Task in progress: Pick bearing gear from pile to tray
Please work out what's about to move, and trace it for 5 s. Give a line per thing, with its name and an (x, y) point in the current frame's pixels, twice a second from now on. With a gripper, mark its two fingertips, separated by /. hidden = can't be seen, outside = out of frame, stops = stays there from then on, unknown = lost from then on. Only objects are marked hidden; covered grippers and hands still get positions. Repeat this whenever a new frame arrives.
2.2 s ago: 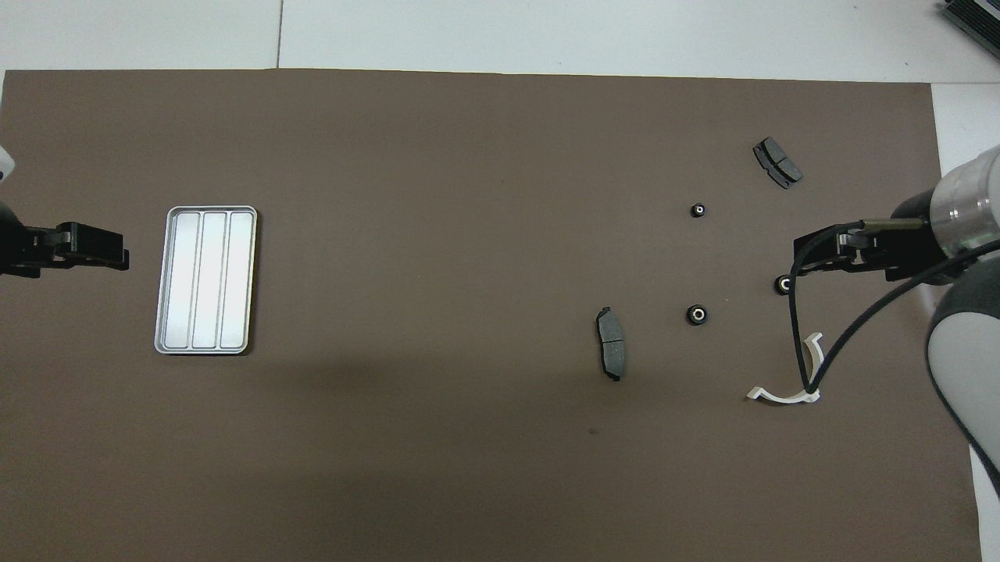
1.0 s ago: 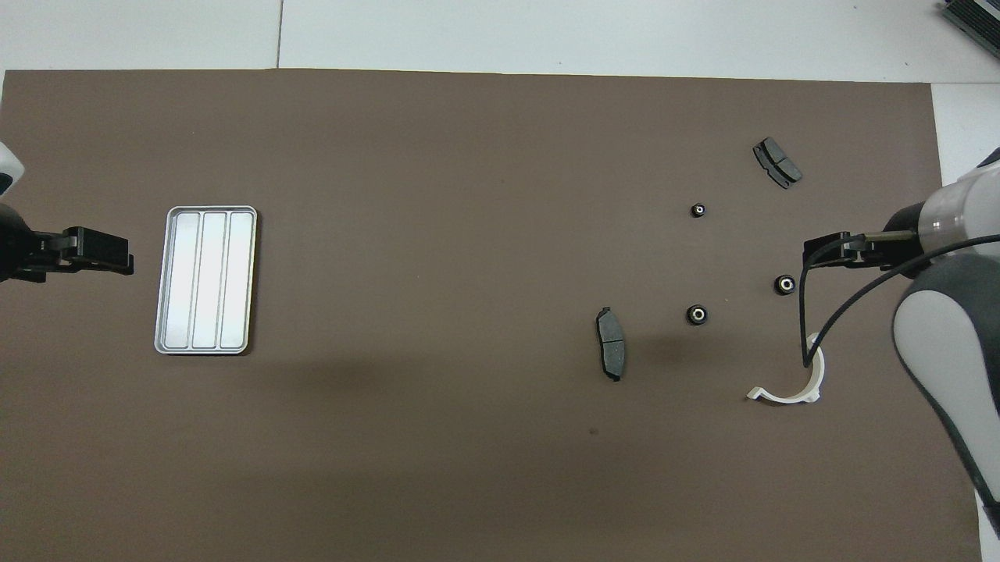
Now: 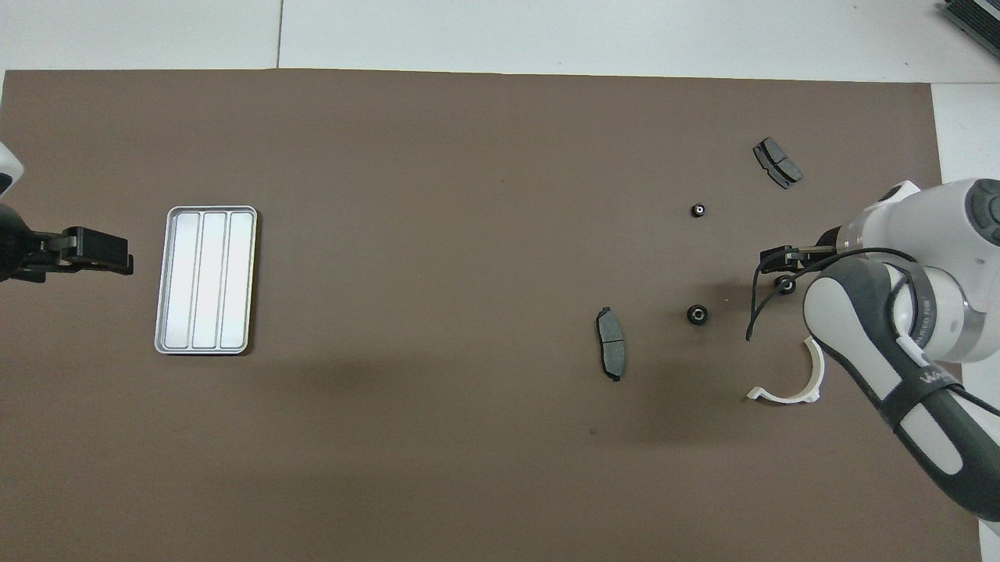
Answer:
black bearing gear: (784, 284) (784, 284) (784, 284) (782, 283) (777, 279) hidden hidden hidden hidden hidden (475, 309)
robot's left gripper: (118, 262)/(34, 271) (118, 263)/(34, 271) (119, 263)/(35, 272) (120, 265)/(36, 273) (121, 266)/(37, 275) (121, 267)/(38, 275) (122, 267)/(38, 276) (123, 267)/(40, 275) (152, 271)/(71, 275) (276, 252)/(203, 264) (407, 232)/(345, 247)
robot's right gripper: (822, 267)/(767, 265) (812, 276)/(764, 276) (806, 283)/(764, 284) (794, 282)/(775, 282) (769, 275)/(749, 275) (675, 281)/(655, 278) (578, 295)/(558, 290) (502, 296)/(483, 290) (498, 311)/(466, 301) (552, 291)/(502, 275) (653, 288)/(598, 279)

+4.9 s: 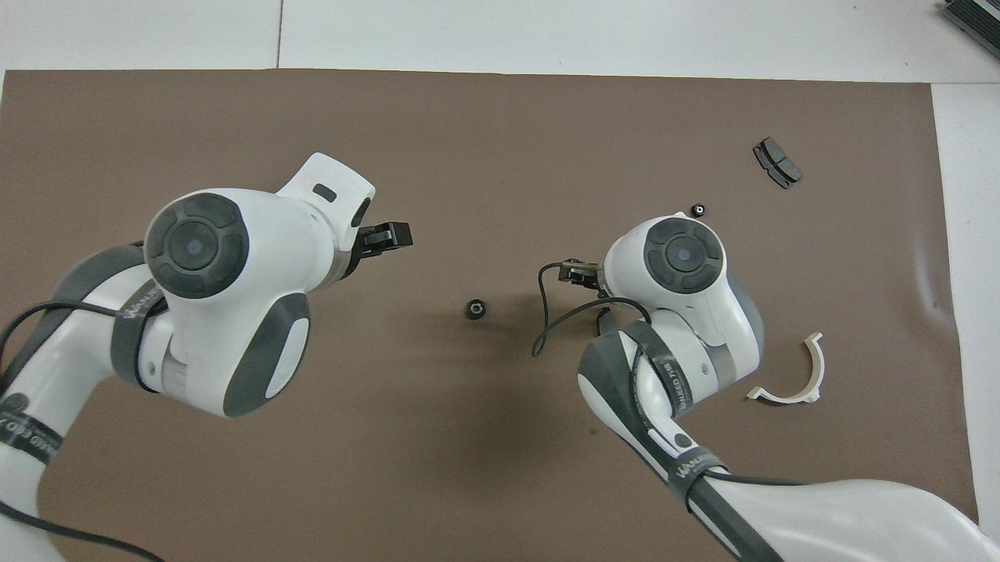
black bearing gear: (475, 309) (475, 309) (475, 309) hidden hidden hidden hidden hidden (361, 233) (274, 238) (188, 254)
black bearing gear: hidden (697, 314) (697, 314) (697, 314) (697, 314) (697, 306) (676, 291) (617, 290) hidden hidden hidden
robot's left gripper: (392, 235)/(329, 250) (472, 230)/(415, 245) (500, 270)/(446, 279) (500, 289)/(458, 295) (494, 292)/(462, 296) (488, 292)/(463, 296) (483, 293)/(465, 295) (482, 292)/(465, 294) (419, 231)/(401, 235) (267, 211)/(248, 213) (171, 246)/(152, 245)
robot's right gripper: (635, 288)/(581, 277) (711, 299)/(656, 295) (718, 312)/(671, 309) (721, 313)/(680, 310) (713, 315)/(685, 312) (707, 308)/(688, 306) (693, 288)/(673, 285) (627, 293)/(607, 287) (596, 292)/(576, 286) (515, 298)/(496, 291) (497, 312)/(473, 303)

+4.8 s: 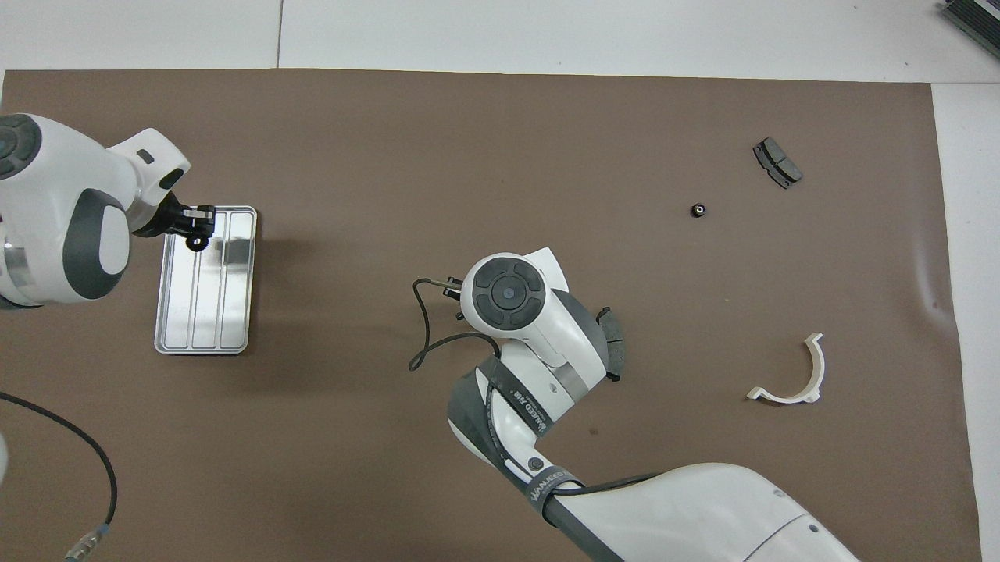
black bearing gear: (197, 242) (177, 268) (184, 264) hidden (184, 264) stops
robot's left gripper: (200, 228)/(181, 228) (180, 254)/(162, 254) (193, 249)/(159, 249) (272, 223)/(231, 230) (435, 243)/(395, 255) (484, 263)/(448, 270) (478, 241)/(442, 247) (482, 235)/(446, 241) (497, 277)/(462, 279) (499, 297)/(468, 298) (494, 305)/(469, 305)
robot's right gripper: (498, 306)/(480, 299) (525, 297)/(480, 279) (638, 244)/(585, 227) (715, 219)/(662, 205) (714, 211)/(672, 200) (714, 212)/(680, 203) (705, 210)/(688, 206) (705, 208)/(688, 203) (702, 207)/(689, 204) (702, 201)/(688, 198) (690, 205)/(676, 202)

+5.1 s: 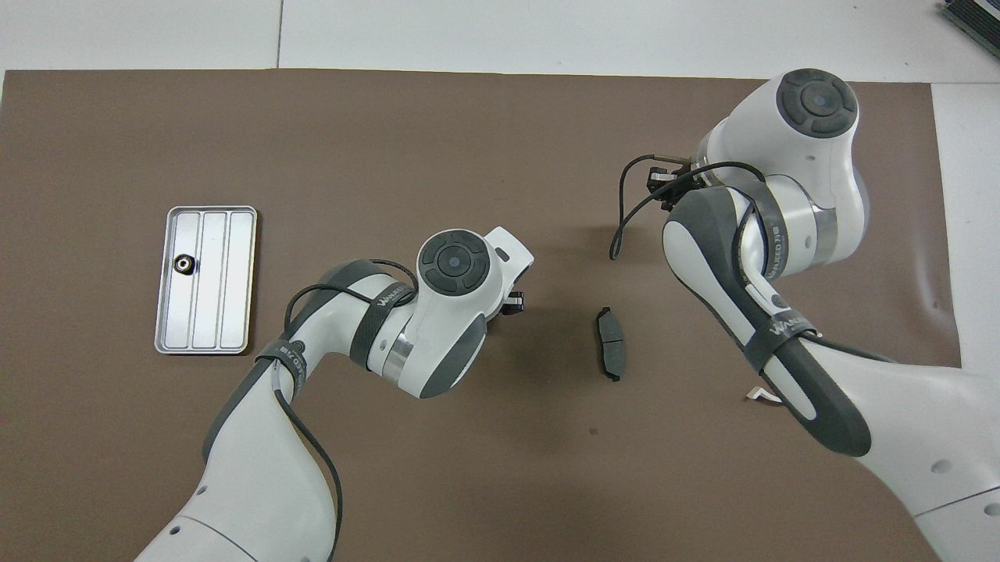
black bearing gear: hidden hidden (467, 273) (342, 232) (245, 240) (225, 270) (229, 273) (230, 273) hidden (230, 273) (230, 273)
robot's left gripper: (491, 306)/(469, 307) (490, 307)/(470, 308) (472, 282)/(452, 284) (352, 219)/(332, 224) (231, 243)/(210, 245) (228, 268)/(206, 268) (233, 257)/(193, 257) (337, 244)/(296, 248) (463, 259)/(422, 263) (498, 295)/(463, 295) (498, 308)/(467, 308)
robot's right gripper: (680, 207)/(665, 203) (660, 220)/(645, 217) (626, 242)/(611, 238) (554, 273)/(540, 269) (496, 308)/(483, 304) (508, 315)/(469, 303) (581, 267)/(525, 249) (659, 242)/(597, 223) (817, 226)/(743, 209) (950, 249)/(864, 237) (954, 252)/(865, 242)

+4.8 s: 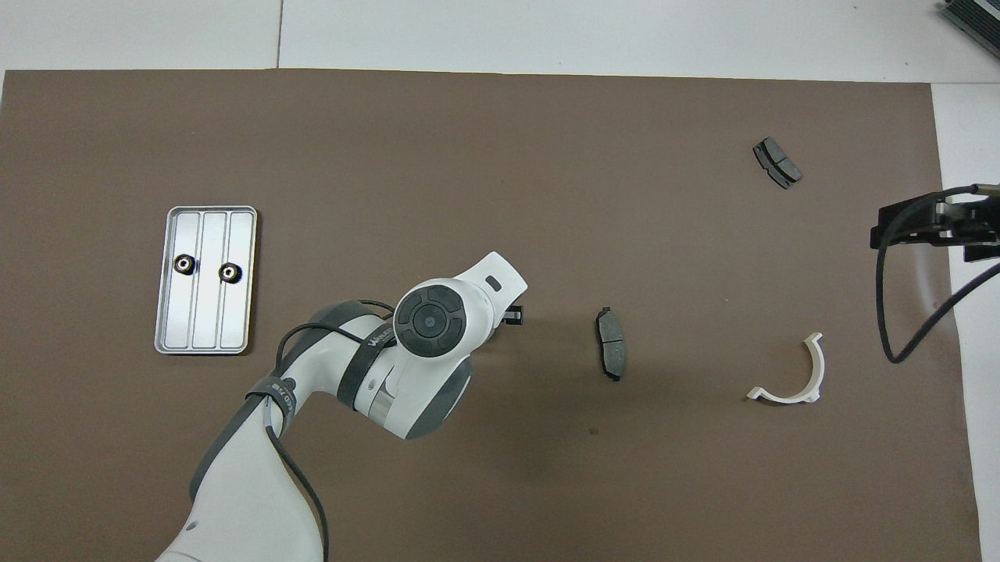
small black bearing gear: hidden hidden hidden hidden (286, 250) (240, 273) (189, 310) (183, 325) stops
robot's left gripper: (500, 308)/(467, 307) (493, 313)/(469, 312) (487, 316)/(473, 316) (476, 304)/(461, 304) (351, 237)/(336, 239) (214, 269)/(199, 269) (201, 299)/(176, 296) (199, 274)/(142, 266) (148, 276)/(80, 273) (72, 281)/outside (26, 227)/outside
robot's right gripper: (966, 250)/(877, 238) (943, 263)/(855, 254) (939, 269)/(851, 261) (928, 269)/(841, 262) stops

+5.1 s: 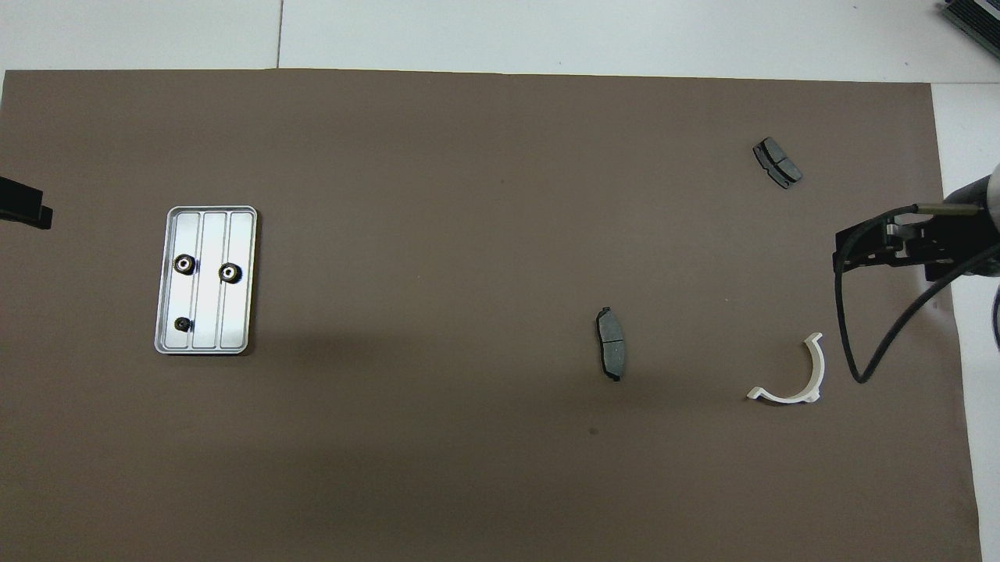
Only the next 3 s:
robot's left gripper: (34, 216)/outside (68, 215)/outside (80, 254)/outside (131, 258)/(51, 251) (150, 260)/(70, 252) stops

